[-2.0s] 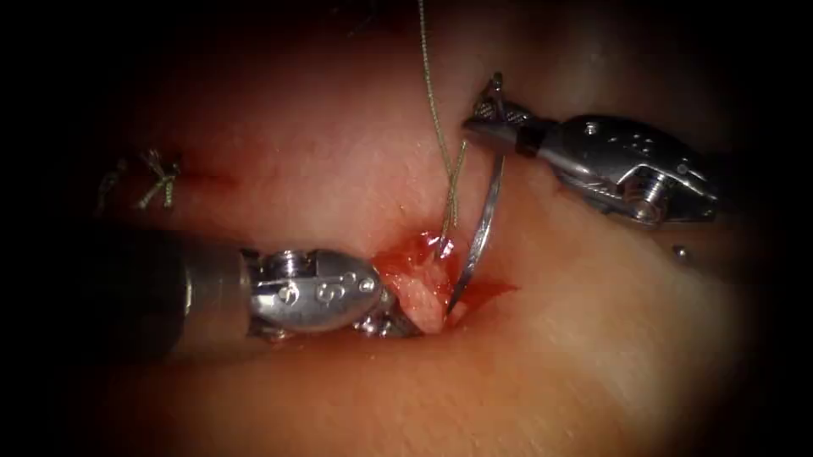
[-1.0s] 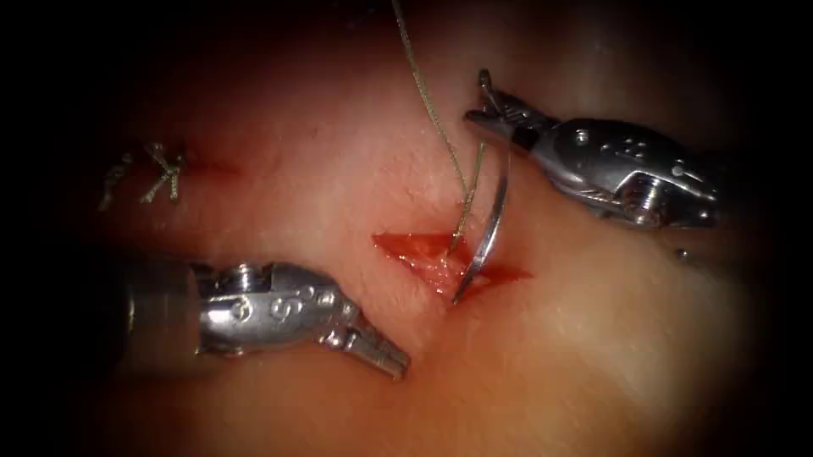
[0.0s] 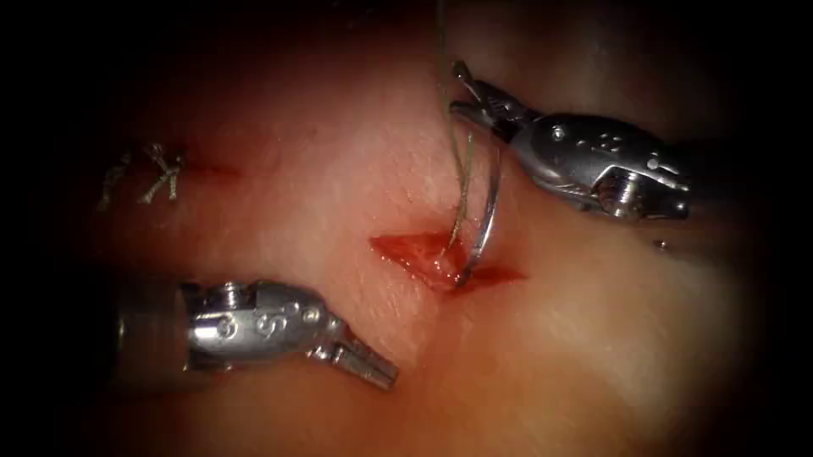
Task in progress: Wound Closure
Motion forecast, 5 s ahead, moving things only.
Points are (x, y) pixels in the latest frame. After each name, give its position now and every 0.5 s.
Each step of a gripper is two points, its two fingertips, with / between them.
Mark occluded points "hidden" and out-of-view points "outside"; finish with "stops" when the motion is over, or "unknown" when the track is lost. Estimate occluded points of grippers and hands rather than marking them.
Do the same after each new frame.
curved metal needle: (488, 190) (480, 195) (472, 199) (466, 205) (466, 213) (464, 219) (458, 222) (452, 224) (441, 238) (437, 248) (438, 248)
green suture thread: (456, 152) (450, 152) (443, 152) (438, 153) (436, 157) (433, 154) (428, 143) (424, 131) (419, 132) (415, 134) (412, 130)
left gripper: (396, 372)/(389, 387) (403, 370)/(396, 385) (409, 368)/(402, 384) (409, 366)/(403, 381) (386, 360)/(379, 376) (371, 358)/(363, 374) (366, 361)/(359, 377) (362, 364)/(356, 380) stops
right gripper: (466, 83)/(450, 108) (462, 89)/(444, 112) (458, 95)/(439, 117) (455, 103)/(435, 122) (458, 115)/(437, 132) (454, 121)/(434, 137) (440, 119)/(424, 138) (426, 118)/(413, 138) (411, 132)/(397, 155) (410, 147)/(392, 172) (417, 152)/(397, 176)

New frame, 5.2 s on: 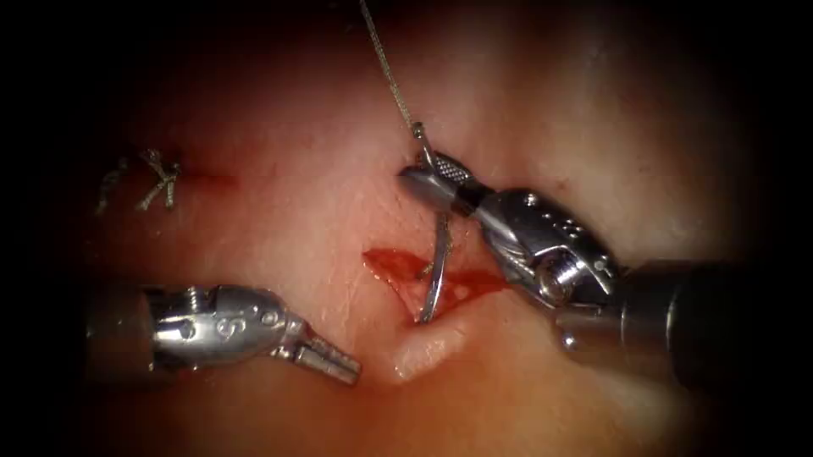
curved metal needle: (437, 248) (417, 234) (423, 231) (423, 230) (426, 231) (428, 232) (444, 230) (451, 231) (444, 243) (435, 254) (414, 286)
green suture thread: (412, 129) (415, 132) (455, 140) (443, 137) (443, 137) (443, 137) (442, 133) (441, 127) (443, 134) (443, 145) (438, 155)
right gripper: (420, 154)/(399, 175) (415, 175)/(371, 230) (429, 173)/(395, 228) (415, 141)/(380, 199) (406, 145)/(380, 187) (396, 150)/(380, 175) (417, 155)/(402, 175) (431, 161)/(417, 178) (419, 176)/(405, 190) (410, 191)/(396, 202) (388, 227)/(376, 239)

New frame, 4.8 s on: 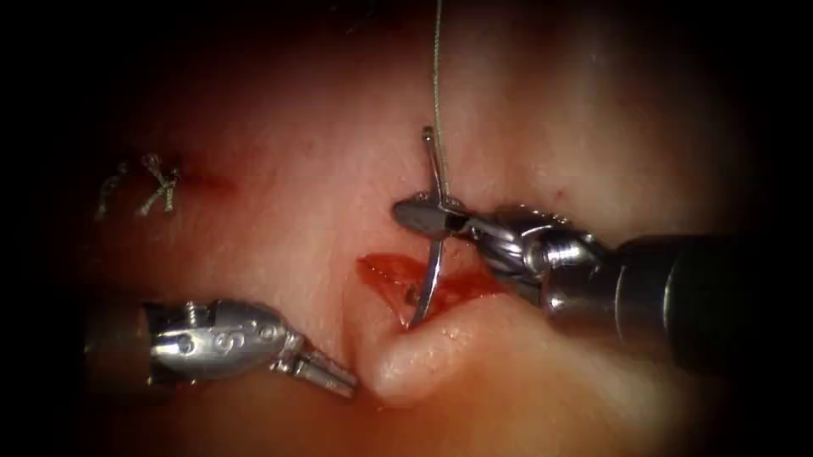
curved metal needle: (429, 263) (391, 320) (404, 305) (417, 290) (422, 289) (426, 291) (417, 352) (325, 417) (254, 358) (271, 220) (238, 150)
green suture thread: (440, 152) (437, 159) (436, 156) (436, 153) (437, 156) (439, 161) (433, 170) (440, 176) (446, 178) (443, 192) (436, 194)
left gripper: (357, 381)/(351, 396) (358, 377)/(352, 392) (367, 362)/(357, 386) (376, 347)/(362, 380) (397, 350)/(384, 383) (421, 358)/(410, 390) (411, 410)/(398, 441) (320, 450)/(292, 455) (240, 375)/(203, 407) (267, 205)/(235, 249) (225, 124)/(192, 167)
right gripper: (405, 199)/(391, 211) (363, 268)/(352, 281) (390, 257)/(378, 283) (418, 247)/(404, 285) (439, 238)/(425, 282) (460, 230)/(446, 276) (465, 231)/(449, 280) (462, 234)/(448, 287) (477, 235)/(464, 299) (405, 299)/(395, 334) (374, 302)/(365, 330)

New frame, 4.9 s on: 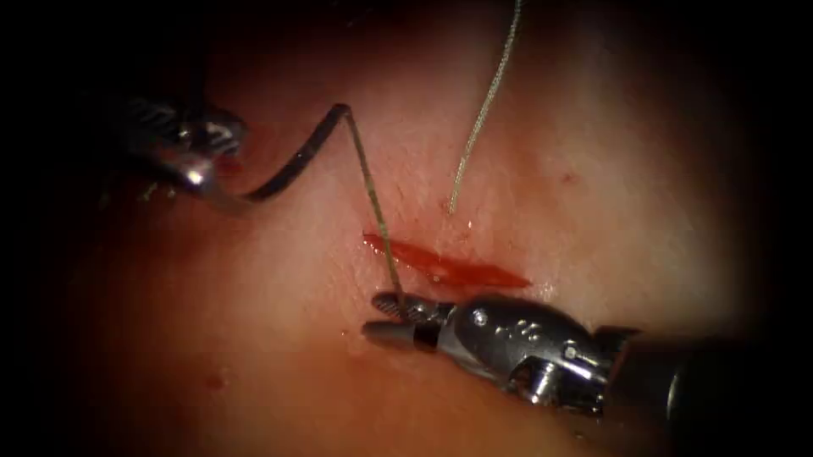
curved metal needle: (248, 163) (197, 102) (201, 140) (222, 76) (165, 44) (159, 32) (198, 56) (200, 43) (163, 15) (180, 24) (194, 30)
green suture thread: (438, 197) (426, 184) (378, 176) (426, 165) (438, 171) (438, 171) (449, 199) (501, 217) (531, 222) (535, 226) (542, 243)
left gripper: (241, 135)/(207, 180) (159, 83)/(133, 112) (151, 124)/(129, 162) (108, 70)/(89, 99) outside outside outside outside outside outside outside
right gripper: (372, 301)/(362, 331) (380, 308)/(376, 324) (405, 409)/(401, 427) (423, 437)/(424, 452) (471, 348)/(447, 432) (409, 320)/(384, 396) outside outside (551, 392)/(532, 447) (410, 325)/(395, 398) (379, 353)/(375, 372)

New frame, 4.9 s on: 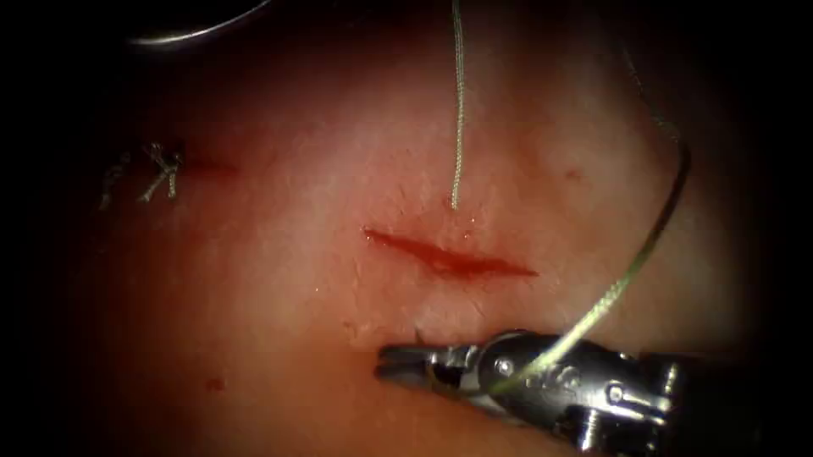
curved metal needle: (191, 28) (206, 39) (215, 43) (201, 32) hidden hidden hidden (175, 14) (464, 99) (591, 70) (515, 84)
green suture thread: (540, 241) (550, 252) (549, 258) (546, 260) (542, 260) (520, 265) (514, 282) (540, 298) (426, 330) stops
left gripper: outside outside outside outside outside outside outside outside (385, 84)/(380, 116) (541, 49)/(536, 70) (462, 67)/(457, 86)
right gripper: (379, 353)/(375, 372) outside outside outside (492, 389)/(479, 455) (391, 324)/(375, 406) (367, 381)/(359, 412) (360, 420)/(353, 455) outside outside outside

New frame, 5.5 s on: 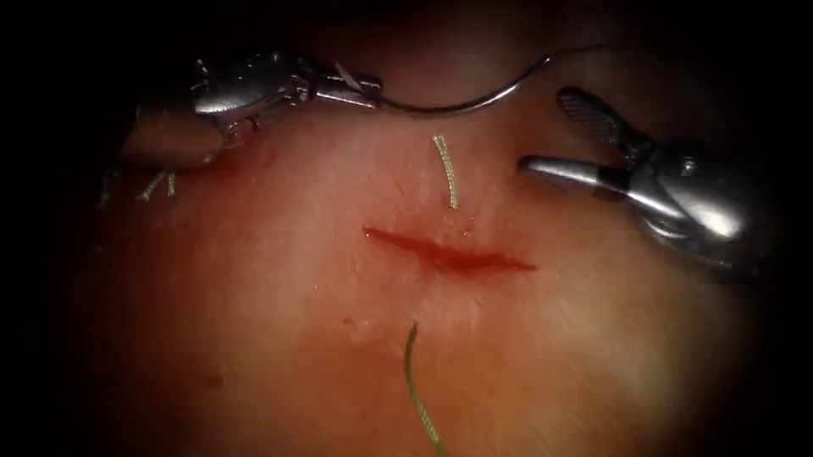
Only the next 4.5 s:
curved metal needle: (438, 98) (429, 102) (428, 103) (427, 103) (427, 103) (427, 103) (459, 54) (476, 10) (437, 65) (429, 76)
green suture thread: (426, 328) (426, 328) (426, 328) (432, 317) (448, 296) (507, 282) (521, 279) stops
left gripper: (382, 85)/(379, 103) (372, 89)/(370, 108) (371, 91)/(367, 110) (368, 91)/(366, 110) (367, 92)/(364, 111) (367, 93)/(363, 112) (403, 46)/(398, 63) (419, 3)/(428, 75) (308, 11)/(304, 94) (318, 123)/(291, 271)
right gripper: (559, 94)/(518, 164) (461, 154)/(432, 211) (429, 185)/(424, 201) (464, 131)/(457, 147) (462, 99)/(455, 114) (462, 69)/(456, 86) (513, 54)/(487, 101) (553, 161)/(530, 225) (584, 157)/(564, 219) (586, 160)/(565, 224)

